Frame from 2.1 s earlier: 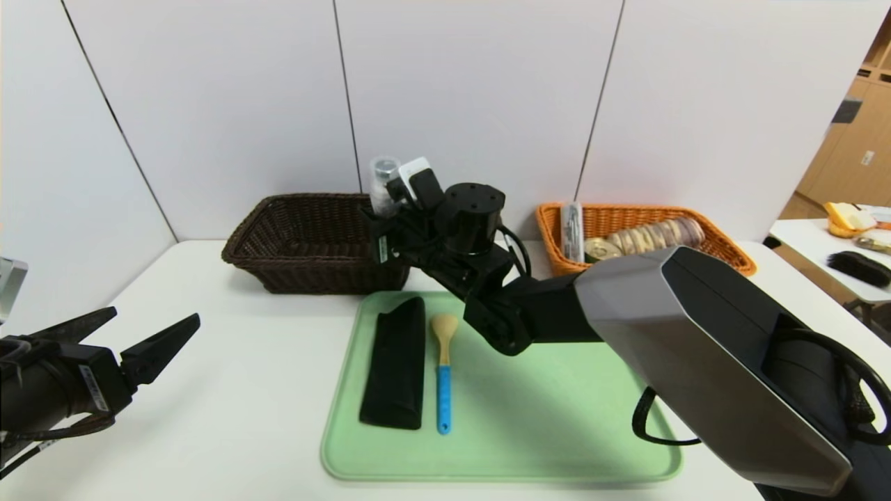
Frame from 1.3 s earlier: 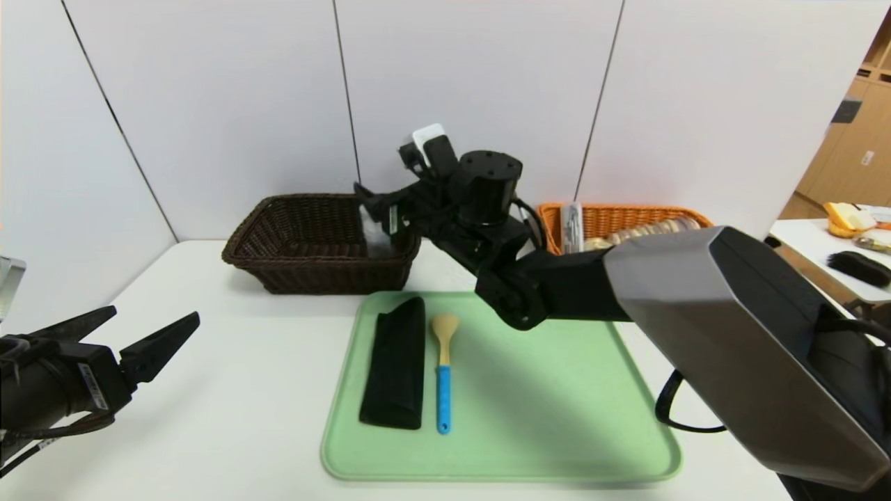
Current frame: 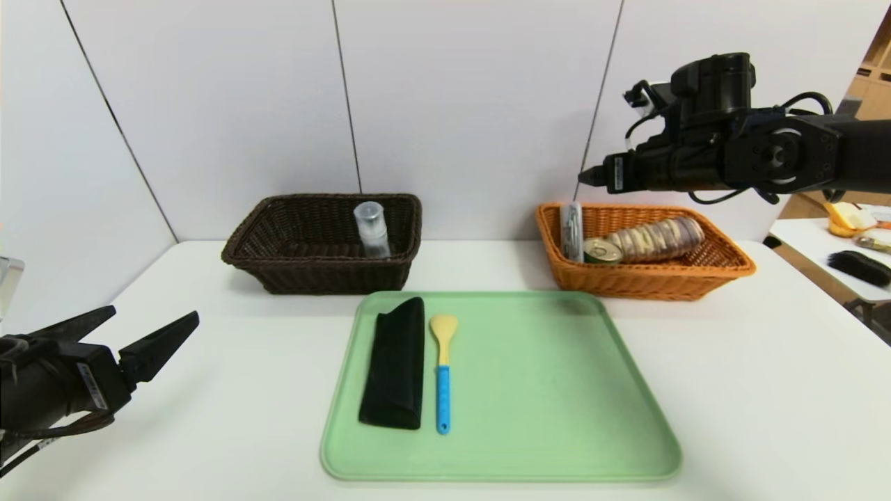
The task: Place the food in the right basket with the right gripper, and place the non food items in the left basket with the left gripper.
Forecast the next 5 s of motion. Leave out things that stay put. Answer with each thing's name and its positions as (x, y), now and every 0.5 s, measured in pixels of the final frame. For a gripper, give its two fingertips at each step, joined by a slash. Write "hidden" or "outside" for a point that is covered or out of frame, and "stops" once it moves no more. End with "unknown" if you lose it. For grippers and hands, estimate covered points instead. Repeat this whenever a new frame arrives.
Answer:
slim gray plastic case: (572, 234) (572, 234) (572, 234) (572, 234) (575, 234) (584, 233) (578, 194) (518, 130) (438, 124) (413, 164) (388, 205)
robot's right gripper: (590, 178)/(645, 170) (580, 207)/(633, 201) (570, 229)/(620, 225) (562, 232)/(610, 229) (567, 232)/(597, 231) (578, 228)/(584, 228) (583, 189)/(590, 190) (506, 112)/(513, 112) (413, 124)/(420, 122) (390, 175)/(397, 172) (384, 193)/(391, 190)

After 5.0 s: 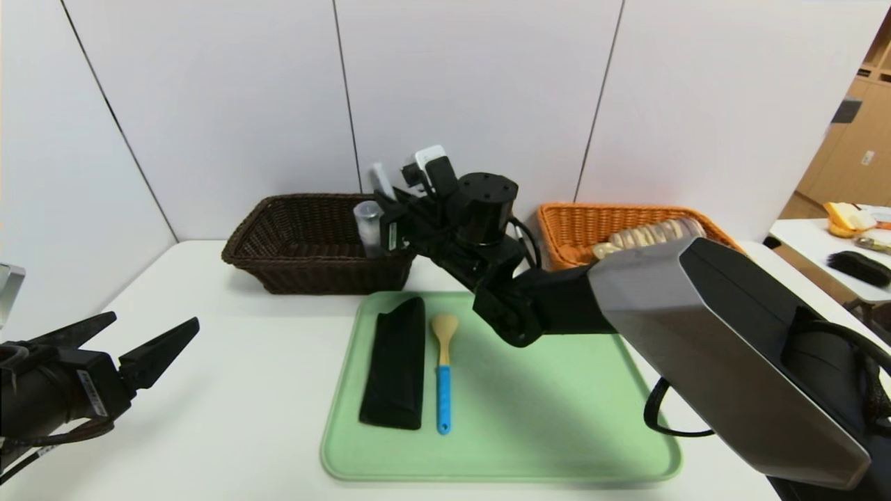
clear plastic bottle: (372, 232) (359, 239) (325, 259) (320, 262) (320, 262) (320, 262) (320, 262) (320, 262) hidden (320, 262) (320, 262)
slim gray plastic case: (388, 205) (386, 245) (378, 253) (377, 253) (377, 253) (377, 253) (377, 253) (377, 253) hidden hidden (377, 253)
robot's left gripper: (114, 324)/(190, 327) (116, 324)/(192, 328) (116, 321)/(191, 325) (115, 315)/(190, 319) (127, 301)/(201, 305) (186, 282)/(252, 293) (280, 269)/(342, 290) (335, 310)/(404, 325) (362, 318)/(427, 333) (364, 340)/(426, 357) (372, 355)/(407, 365)
robot's right gripper: (384, 193)/(391, 190) (375, 194)/(404, 182) (395, 175)/(439, 157) (528, 115)/(581, 96) (671, 157)/(743, 141) (762, 237)/(852, 230) (780, 280)/(873, 273) (779, 286)/(872, 279) (777, 291)/(870, 283) stops

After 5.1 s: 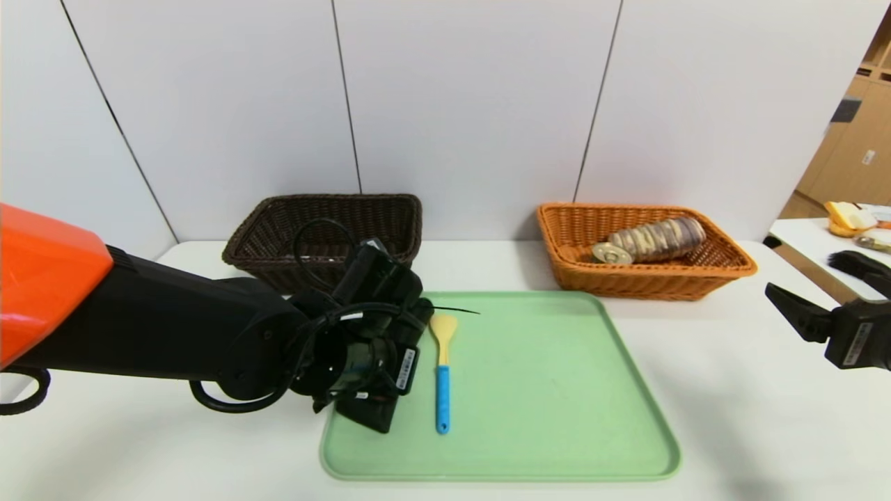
black glasses pouch: (387, 366) (360, 296) (333, 226) (307, 164) (303, 195) (300, 211) (299, 209) (296, 213) (289, 218) (283, 224) (283, 224)
robot's left gripper: (374, 356)/(406, 365) (401, 338)/(419, 343) (353, 210)/(371, 214) (293, 167)/(309, 169) (291, 193)/(305, 195) (293, 206)/(306, 207) (293, 201)/(305, 202) (281, 197)/(314, 200) (267, 149)/(317, 152) (348, 120)/(415, 121) (377, 285)/(450, 310)
robot's right gripper: (776, 293)/(868, 284) (775, 298)/(867, 291) (769, 297)/(859, 289) (763, 297)/(851, 289) (755, 294)/(841, 286) (750, 296)/(835, 288) (746, 286)/(829, 279) (745, 287)/(828, 280) (748, 286)/(832, 279) (755, 292)/(841, 286) (760, 294)/(847, 288)

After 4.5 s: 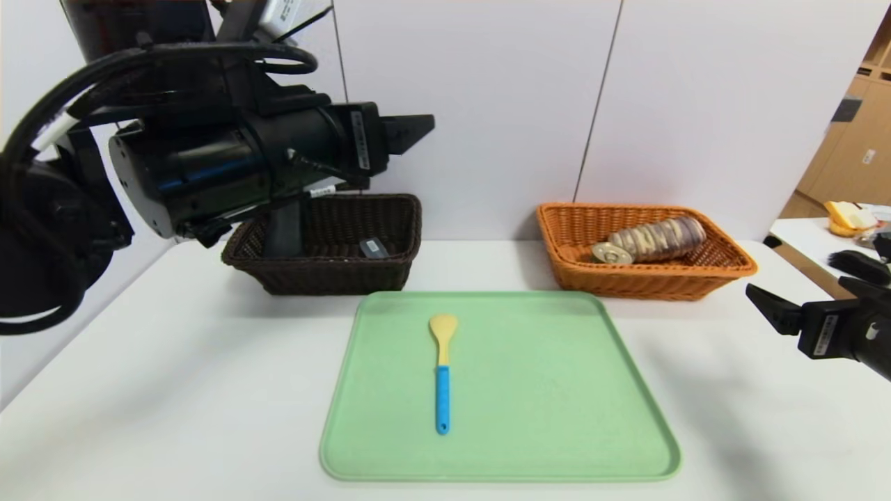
wooden spoon with blue handle: (444, 373) (444, 373) (444, 373) (444, 373) (444, 373) (439, 370) (433, 364) (422, 339) (388, 255) (350, 186) (323, 185)
robot's left gripper: (355, 125)/(423, 125) (375, 297)/(447, 324) (394, 339)/(460, 380) (405, 349)/(466, 386) (411, 355)/(467, 390) (426, 360)/(450, 375) (433, 364)/(438, 367) (432, 343)/(437, 346) (429, 262)/(435, 264) (342, 179)/(347, 180) (317, 191)/(322, 192)
robot's right gripper: (755, 293)/(841, 286) (760, 294)/(848, 287) (760, 300)/(847, 294) (758, 309)/(845, 302) (758, 314)/(844, 307) (761, 312)/(848, 306) (762, 310)/(849, 304) (764, 279)/(847, 276) (758, 285)/(840, 281) (757, 279)/(839, 275) (754, 296)/(835, 292)

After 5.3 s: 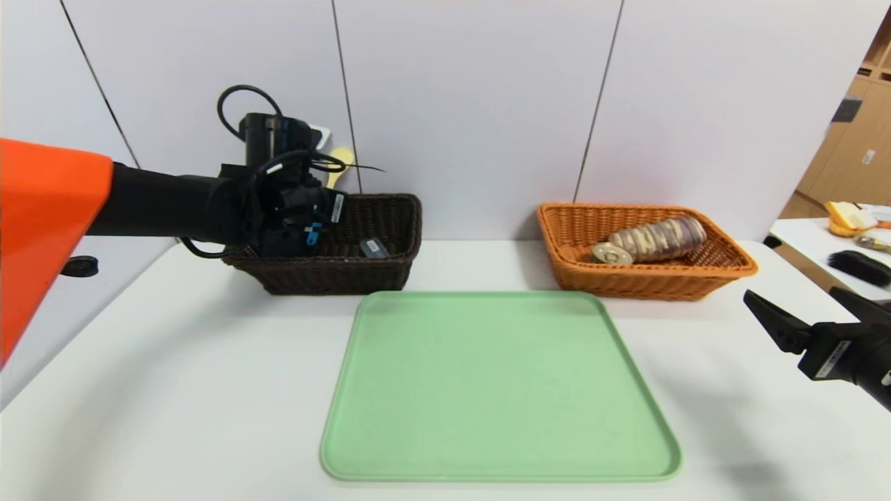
wooden spoon with blue handle: (329, 193) (335, 209) (354, 260) stops
robot's left gripper: (327, 199)/(331, 200) (329, 211)/(337, 213) (310, 201)/(346, 210) (263, 188)/(318, 198) (125, 224)/(211, 238) outside/(98, 356) outside/(85, 488) outside outside outside outside
robot's right gripper: (754, 301)/(834, 298) (754, 301)/(834, 299) (755, 301)/(835, 298) (771, 291)/(854, 287) (822, 321)/outside outside outside outside outside stops

